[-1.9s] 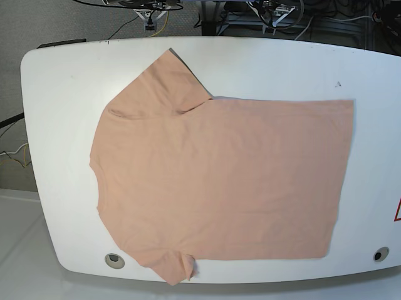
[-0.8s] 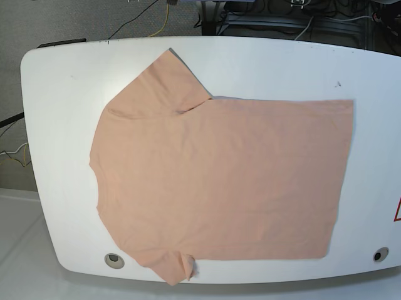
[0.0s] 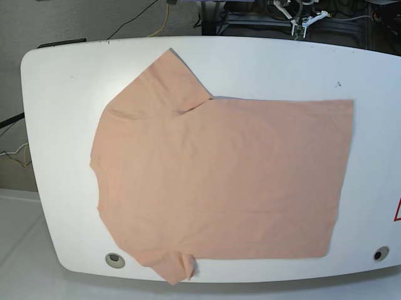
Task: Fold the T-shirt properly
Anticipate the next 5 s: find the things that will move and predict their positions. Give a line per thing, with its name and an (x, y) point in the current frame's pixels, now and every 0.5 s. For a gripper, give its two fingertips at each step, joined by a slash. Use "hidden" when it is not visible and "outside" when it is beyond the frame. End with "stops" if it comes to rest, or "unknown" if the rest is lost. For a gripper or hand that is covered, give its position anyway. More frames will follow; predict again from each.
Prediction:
robot's left gripper: (296, 29)/(296, 29) (305, 16)/(305, 16) (297, 19)/(297, 19) (337, 56)/(337, 56) (362, 64)/(362, 64) (362, 69)/(353, 67) (360, 76)/(354, 74) (364, 90)/(360, 90) (369, 96)/(360, 97) (372, 92)/(362, 93) (370, 104)/(360, 106)
robot's right gripper: outside outside (121, 8)/(121, 8) (105, 37)/(105, 37) (104, 56)/(104, 56) (111, 56)/(110, 56) (106, 64)/(102, 64) (106, 86)/(103, 86) (108, 87)/(107, 87) (110, 88)/(109, 88) (117, 86)/(111, 85)

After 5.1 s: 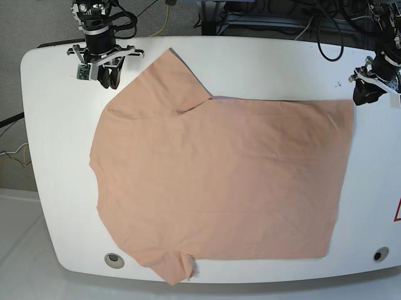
robot's left gripper: (369, 104)/(360, 106) (368, 103)/(360, 105) (370, 103)/(362, 106) (370, 100)/(361, 103) (367, 101)/(357, 104) (366, 97)/(358, 100) (368, 98)/(358, 103) (368, 102)/(356, 108) (364, 104)/(354, 110) (364, 101)/(353, 106) (358, 100)/(350, 104)
robot's right gripper: (117, 87)/(111, 86) (120, 88)/(114, 88) (124, 82)/(108, 80) (129, 77)/(113, 75) stops

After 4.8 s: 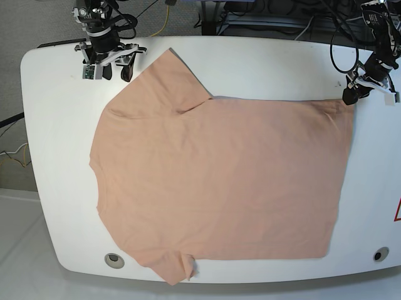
robot's left gripper: (360, 99)/(350, 104) (357, 102)/(351, 105) (357, 108)/(354, 109) (358, 109)/(349, 113) (356, 109)/(352, 111) (357, 108)/(350, 112) (351, 107)/(350, 107) (354, 105)/(348, 108) (351, 106)/(345, 109) (347, 106)/(346, 106) (346, 105)/(346, 105)

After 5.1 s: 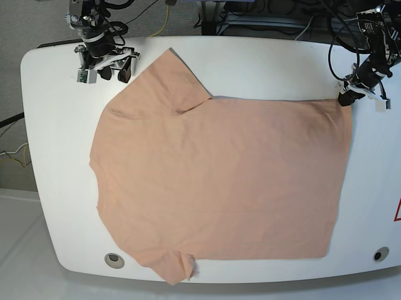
peach T-shirt: (212, 171) (212, 171) (212, 170) (212, 170) (212, 170) (212, 170) (212, 170) (211, 169) (209, 166) (203, 155) (198, 146)
robot's left gripper: (345, 104)/(345, 104) (345, 103)/(345, 103) (344, 103)/(344, 103) (343, 103)/(343, 103) (343, 102)/(343, 103) (343, 102)/(342, 102) (342, 100)/(341, 101) (342, 101)/(342, 101) (343, 100)/(343, 100) (344, 95)/(344, 95) (344, 85)/(344, 85)
robot's right gripper: (127, 82)/(112, 79) (128, 83)/(114, 80) (117, 84)/(104, 78) (130, 90)/(117, 84) (141, 95)/(130, 89) (145, 94)/(135, 88) (147, 88)/(140, 84) (141, 87)/(141, 86) (137, 82)/(136, 82) (119, 73)/(119, 72) (103, 71)/(103, 71)

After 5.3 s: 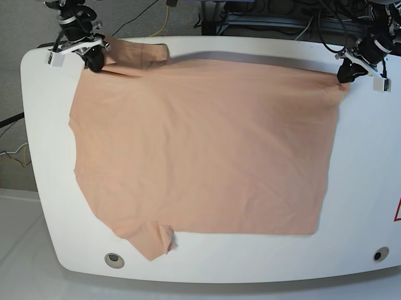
peach T-shirt: (197, 142) (196, 135) (196, 139) (196, 152) (196, 159) (195, 162) (195, 164) (195, 166) stops
robot's left gripper: (345, 83)/(344, 83) (346, 75)/(345, 75) (345, 84)/(345, 84) (348, 105)/(348, 105) (346, 118)/(346, 118) (340, 125)/(339, 125) (341, 134)/(341, 134) (340, 142)/(339, 142) (335, 149)/(334, 149) (335, 153)/(334, 153) (348, 152)/(331, 153)
robot's right gripper: (97, 68)/(97, 68) (99, 61)/(98, 61) (98, 70)/(98, 70) (101, 95)/(101, 95) (103, 114)/(103, 113) (101, 124)/(101, 124) (97, 136)/(97, 136) (98, 151)/(98, 151) (98, 155)/(98, 154) (101, 155)/(101, 154) (107, 154)/(93, 147)

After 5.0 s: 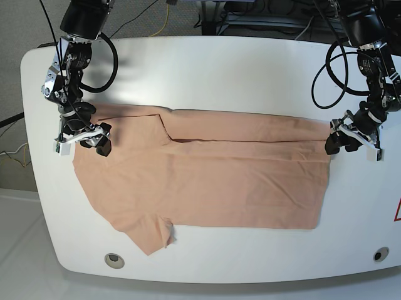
robot's left gripper: (348, 152)/(331, 153) (363, 154)/(343, 156) (360, 152)/(343, 151) (360, 148)/(343, 149) (355, 144)/(339, 147) (352, 144)/(334, 145) (347, 136)/(329, 137) (347, 135)/(332, 139) (341, 133)/(326, 136) (334, 135)/(334, 135) (336, 130)/(335, 130)
robot's right gripper: (107, 154)/(93, 147) (100, 156)/(83, 149) (91, 137)/(74, 131) (90, 132)/(72, 126) (90, 131)/(72, 125) (88, 125)/(71, 118) (90, 126)/(73, 118) (84, 123)/(78, 121) (83, 123)/(82, 122) (86, 120)/(85, 120) (86, 117)/(85, 117)

